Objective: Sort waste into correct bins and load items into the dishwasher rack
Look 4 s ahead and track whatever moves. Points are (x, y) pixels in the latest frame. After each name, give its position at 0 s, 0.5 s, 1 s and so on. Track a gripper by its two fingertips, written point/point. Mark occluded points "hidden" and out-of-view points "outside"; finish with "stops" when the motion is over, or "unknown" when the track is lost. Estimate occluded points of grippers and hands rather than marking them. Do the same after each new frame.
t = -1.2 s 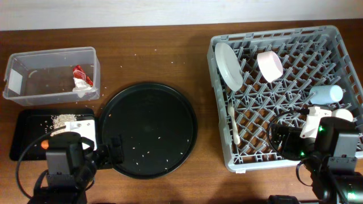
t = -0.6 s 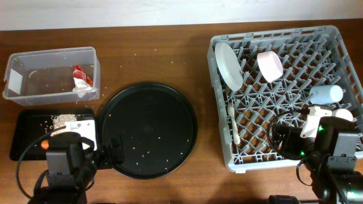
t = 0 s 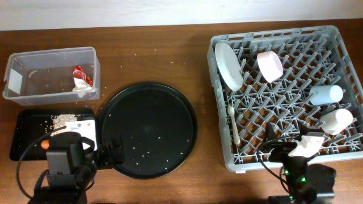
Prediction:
robot's left gripper: (87, 140)/(120, 136) (87, 140)/(120, 136) (87, 140)/(120, 136) (87, 140)/(120, 136) (89, 137)/(120, 133) (91, 128)/(122, 127) (93, 129)/(124, 129) stops
robot's right gripper: (267, 123)/(298, 124) (259, 120)/(288, 120) (256, 124)/(286, 122) stops

